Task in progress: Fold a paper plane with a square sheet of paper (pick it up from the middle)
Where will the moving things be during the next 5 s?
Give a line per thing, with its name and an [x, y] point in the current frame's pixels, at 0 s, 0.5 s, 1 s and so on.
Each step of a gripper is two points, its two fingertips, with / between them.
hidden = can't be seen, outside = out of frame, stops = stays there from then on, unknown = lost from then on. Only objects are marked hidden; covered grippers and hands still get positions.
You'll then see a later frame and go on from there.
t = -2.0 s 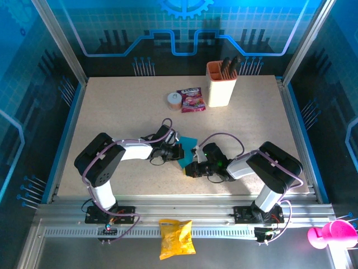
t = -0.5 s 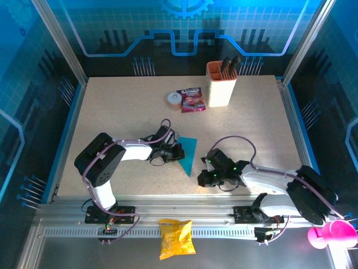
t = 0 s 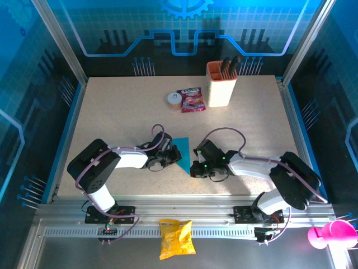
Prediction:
teal folded paper: [178, 153] [177, 153] [175, 152] [172, 153] [169, 154] [166, 157] stops
robot's left gripper: [180, 157]/[180, 157] [178, 157]/[178, 157] [180, 156]/[181, 156] [179, 160]/[180, 160] [172, 156]/[172, 156] [164, 160]/[165, 159] [176, 159]/[176, 159] [174, 166]/[174, 166] [167, 166]/[167, 166] stops
robot's right gripper: [192, 174]/[192, 174] [186, 170]/[186, 170] [185, 170]/[185, 170] [185, 170]/[185, 170] [185, 167]/[186, 167] [189, 164]/[189, 164] [189, 164]/[189, 164] [189, 164]/[189, 164] [188, 165]/[188, 165] [189, 165]/[189, 165] [173, 165]/[173, 165]

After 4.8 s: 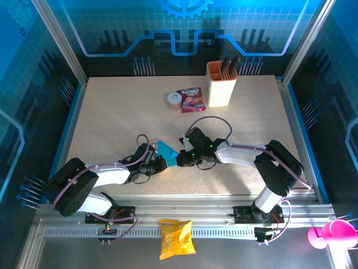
robot's left gripper: [165, 165]/[166, 165] [165, 165]/[165, 165] [166, 164]/[166, 164] [166, 163]/[167, 163] [167, 165]/[167, 165] [164, 168]/[164, 168] [157, 167]/[171, 161] [148, 169]/[160, 157] [147, 172]/[158, 157] [150, 174]/[159, 159] [156, 170]/[161, 160]
robot's right gripper: [178, 163]/[178, 163] [173, 166]/[173, 166] [181, 163]/[181, 163] [193, 160]/[193, 160] [194, 158]/[194, 158] [181, 160]/[181, 160] stops

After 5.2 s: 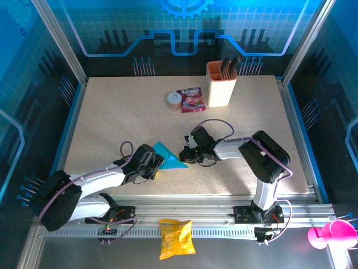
robot's left gripper: [157, 170]/[162, 161] [159, 168]/[163, 162] [161, 170]/[165, 162] [160, 170]/[164, 164] [162, 166]/[164, 163] [163, 163]/[163, 163] [163, 161]/[163, 161] [163, 162]/[163, 162] [159, 164]/[160, 163] stops
robot's right gripper: [180, 161]/[180, 161] [180, 161]/[180, 161] [180, 161]/[180, 161] [180, 161]/[180, 161] [180, 161]/[180, 161] [180, 161]/[180, 161] [181, 161]/[181, 162] [172, 161]/[172, 161] [175, 161]/[175, 161] [177, 159]/[177, 159] [179, 158]/[179, 158]

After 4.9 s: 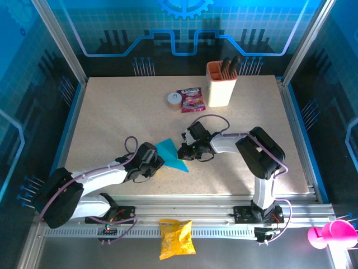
robot's left gripper: [158, 167]/[162, 162] [160, 165]/[163, 162] [162, 163]/[165, 159] [160, 164]/[163, 161] [161, 164]/[161, 164] [162, 161]/[162, 161] [162, 161]/[162, 161] [162, 160]/[162, 160] stops
robot's right gripper: [179, 158]/[179, 158] [179, 158]/[179, 158] [179, 158]/[179, 158] [179, 158]/[179, 158] [179, 158]/[179, 158] [171, 155]/[171, 155] [170, 160]/[171, 160] [173, 163]/[177, 161] [175, 168]/[181, 163] [179, 166]/[182, 163] [181, 167]/[182, 165]

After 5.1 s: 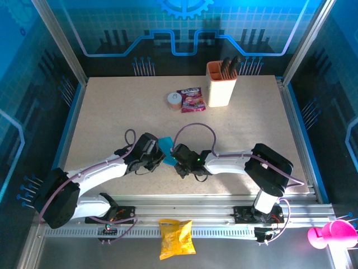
robot's left gripper: [163, 157]/[163, 157] [163, 157]/[163, 157] [163, 157]/[163, 157] [163, 157]/[163, 157] [162, 154]/[163, 154] [164, 155]/[164, 155] [176, 155]/[177, 155] [181, 155]/[181, 155] [177, 153]/[177, 153] [175, 152]/[176, 152] [176, 145]/[176, 145]

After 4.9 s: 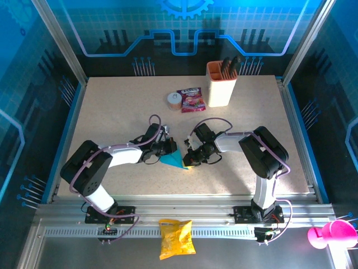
robot's left gripper: [176, 147]/[176, 147] [169, 143]/[176, 141] [163, 148]/[176, 144] [163, 150]/[178, 147] [162, 149]/[178, 147] [165, 151]/[170, 151] [161, 144]/[168, 143] [176, 160]/[176, 160] [183, 158]/[183, 158] [183, 157]/[183, 157] [180, 150]/[180, 150]

